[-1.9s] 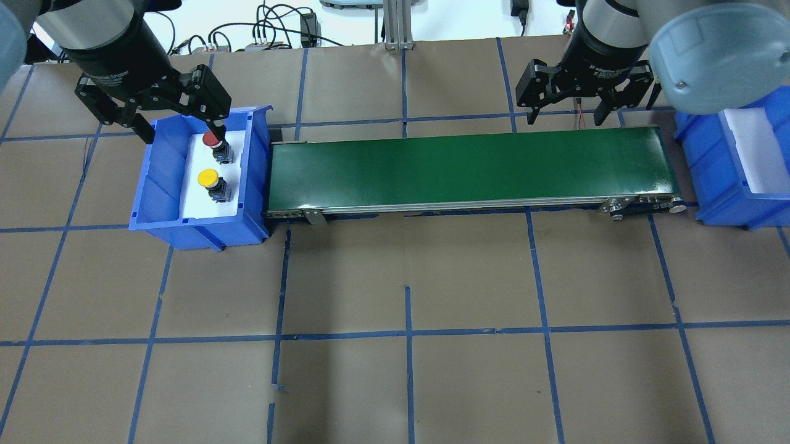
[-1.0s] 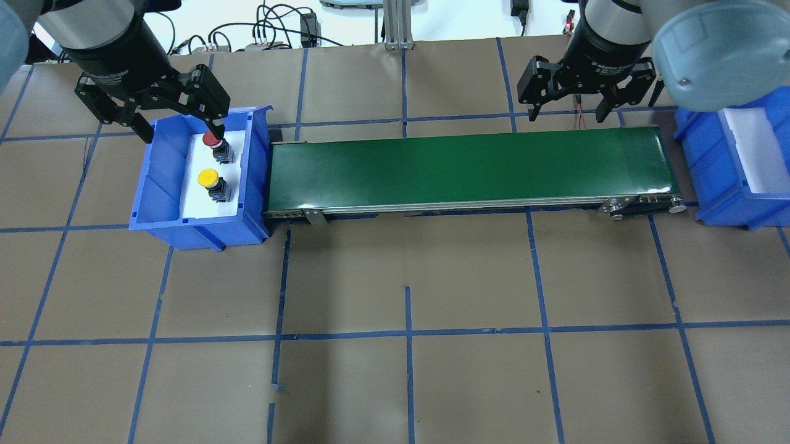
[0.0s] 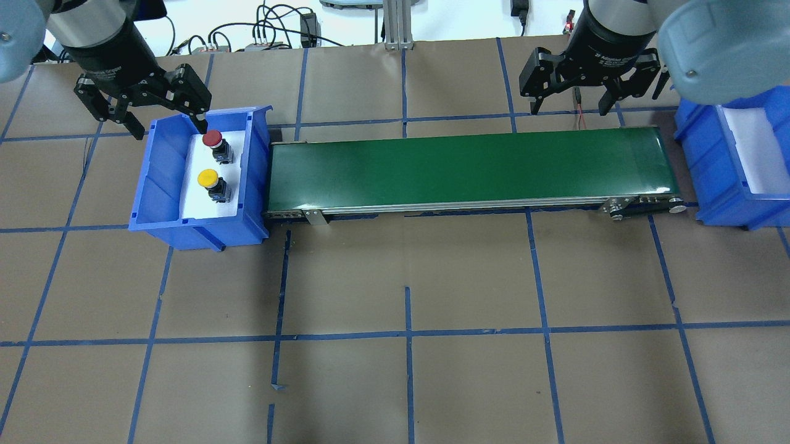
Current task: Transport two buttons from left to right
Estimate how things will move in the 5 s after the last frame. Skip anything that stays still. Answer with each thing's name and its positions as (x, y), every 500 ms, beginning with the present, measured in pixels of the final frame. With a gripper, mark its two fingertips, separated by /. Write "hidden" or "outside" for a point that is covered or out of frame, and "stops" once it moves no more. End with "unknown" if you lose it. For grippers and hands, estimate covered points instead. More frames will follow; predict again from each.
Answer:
yellow push button: (214, 185) (214, 185) (214, 185) (214, 185) (197, 158) (199, 133) (248, 127) (295, 141) (309, 150) (314, 153) (320, 153)
robot's left gripper: (151, 139)/(201, 138) (170, 161)/(215, 162) (184, 178)/(226, 178) (203, 185)/(224, 185) (195, 168)/(212, 168) (179, 129)/(197, 129) (243, 127)/(262, 126) (292, 146)/(309, 146) (299, 151)/(318, 152) (286, 136)/(327, 138) (223, 101)/(271, 98)

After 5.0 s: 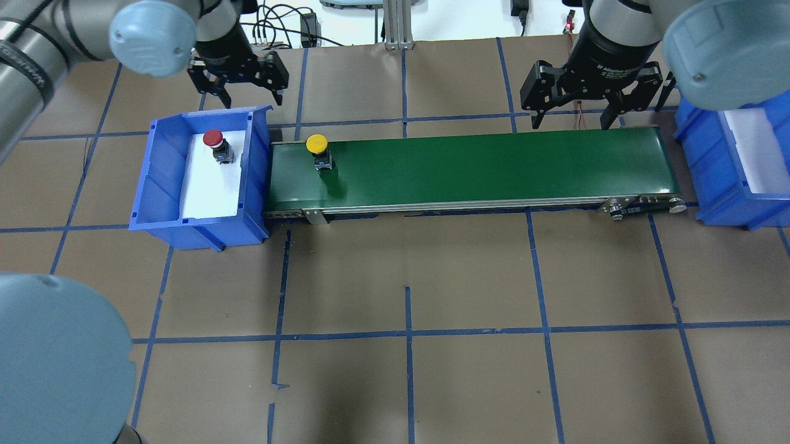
yellow push button: (320, 153) (324, 152) (333, 152) (337, 152) (344, 152) (353, 152) (359, 151) (364, 150) (369, 150) (375, 151) (383, 152)
red push button: (219, 147) (219, 147) (219, 147) (219, 147) (217, 146) (212, 141) (193, 130) (232, 120) (269, 135) (294, 150) (304, 156)
robot's left gripper: (230, 103)/(277, 100) (177, 119)/(223, 112) (180, 133)/(223, 128) (190, 140)/(231, 136) (203, 148)/(234, 145) (208, 145)/(224, 144) (190, 134)/(207, 132) (226, 124)/(245, 122) (282, 151)/(299, 149) (290, 157)/(306, 157) (293, 159)/(317, 158)
robot's right gripper: (537, 124)/(600, 125) (537, 124)/(600, 125) (538, 124)/(601, 125) (543, 123)/(606, 125) (545, 120)/(608, 121) (559, 140)/(623, 138) (570, 141)/(631, 133) (617, 139)/(666, 117) (658, 136)/(686, 103) (649, 138)/(651, 98) (634, 150)/(625, 112)

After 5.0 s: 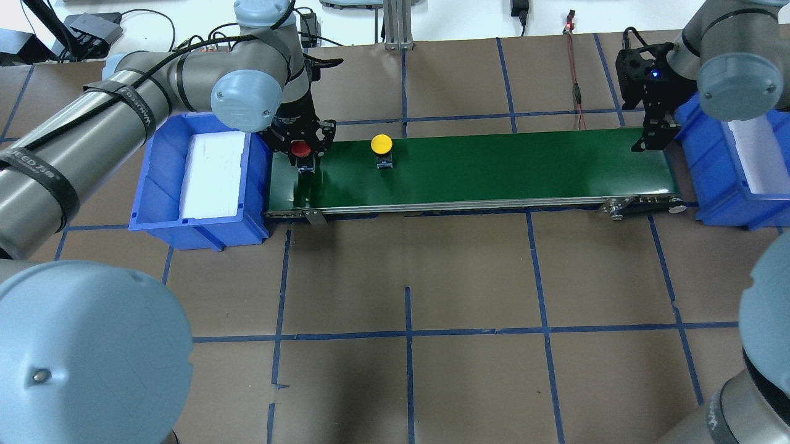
yellow push button: (383, 152) (388, 150) (397, 150) (403, 150) (409, 149) (415, 149) (421, 149) (428, 149) (432, 148) (438, 148) (444, 148)
red push button: (304, 157) (308, 154) (316, 154) (322, 154) (328, 154) (333, 154) (339, 154) (346, 154) (351, 153) (356, 153) (363, 153)
robot's left gripper: (294, 160)/(315, 159) (273, 134)/(319, 132) (234, 113)/(287, 109) (180, 125)/(241, 120) (175, 137)/(237, 131) (168, 147)/(232, 141) (173, 156)/(236, 151) stops
robot's right gripper: (635, 149)/(626, 111) (627, 157)/(619, 119) (633, 156)/(627, 118) (625, 158)/(617, 120) (623, 156)/(613, 118) (621, 156)/(608, 119) (620, 157)/(608, 119) (620, 157)/(608, 119) (619, 155)/(608, 117) (615, 156)/(603, 118) (605, 156)/(594, 118)

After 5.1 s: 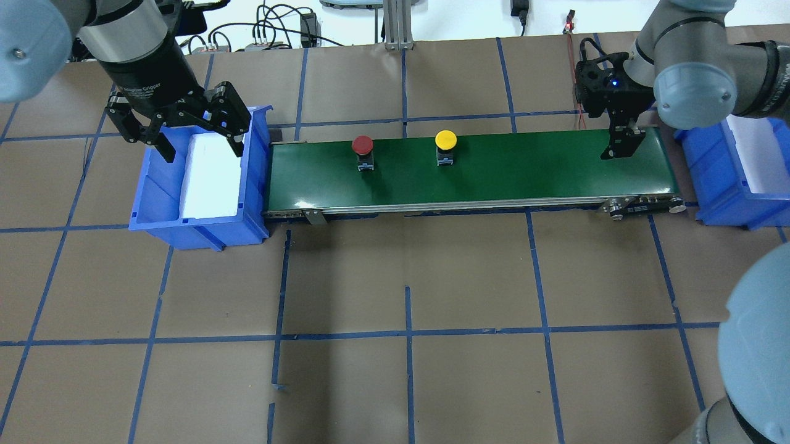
yellow push button: (446, 148) (453, 147) (460, 147) (469, 147) (473, 147) (482, 146) (486, 146) (494, 146) (502, 145) (508, 144) (516, 144)
red push button: (364, 153) (371, 153) (378, 153) (386, 152) (392, 152) (399, 152) (403, 152) (413, 152) (419, 150) (425, 150) (433, 150)

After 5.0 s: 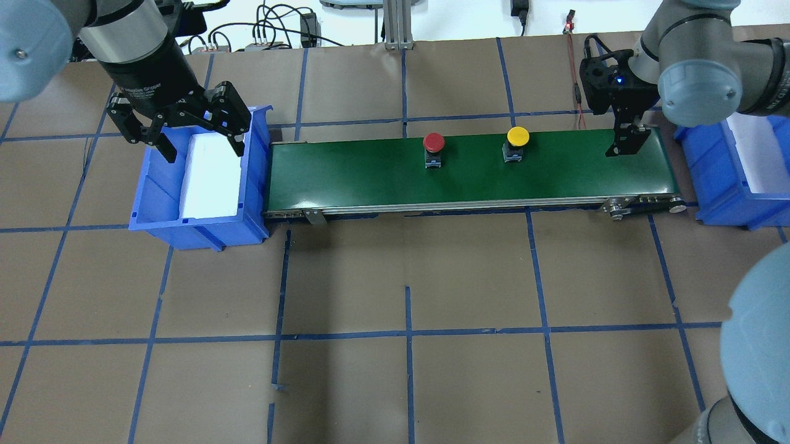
yellow push button: (516, 144) (519, 144) (527, 144) (536, 143) (543, 143) (550, 142) (558, 142) (564, 142) (569, 142) (591, 128) (620, 108)
red push button: (433, 150) (437, 150) (445, 150) (454, 150) (461, 149) (468, 149) (475, 148) (482, 148) (488, 148) (495, 148) (502, 147)
robot's right gripper: (610, 154)/(599, 116) (610, 155)/(599, 116) (605, 156)/(595, 118) (596, 157)/(587, 119) (595, 159)/(585, 121) (595, 159)/(586, 121) (584, 158)/(575, 120) (579, 160)/(570, 122) (578, 160)/(569, 123) (586, 146)/(582, 130) (619, 117)/(615, 101)

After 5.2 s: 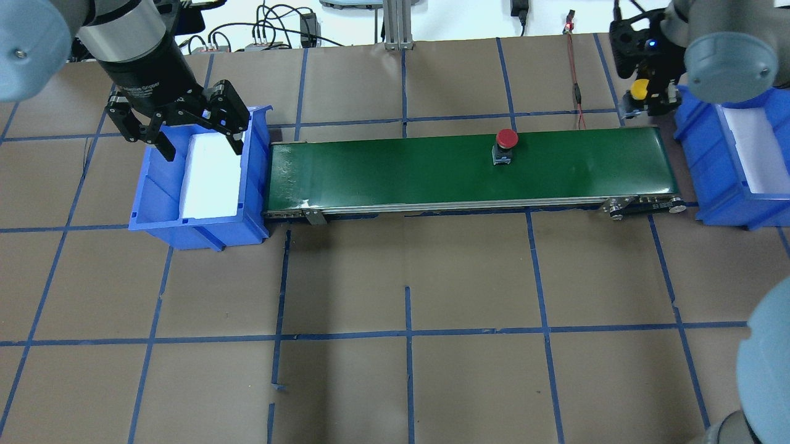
yellow push button: (634, 99) (758, 104) (777, 140) (780, 152) stops
red push button: (505, 147) (515, 146) (522, 146) (528, 145) (538, 144) (546, 144) (553, 144) (560, 144) (568, 143) (576, 143) (580, 143)
robot's right gripper: (671, 100)/(667, 83) (767, 110)/(763, 93) (788, 146)/(782, 130) outside/(786, 144) outside/(788, 127) (768, 122)/(748, 78) (676, 135)/(658, 94) (647, 161)/(635, 122) (643, 159)/(633, 120) (642, 158)/(632, 119) (632, 157)/(621, 118)

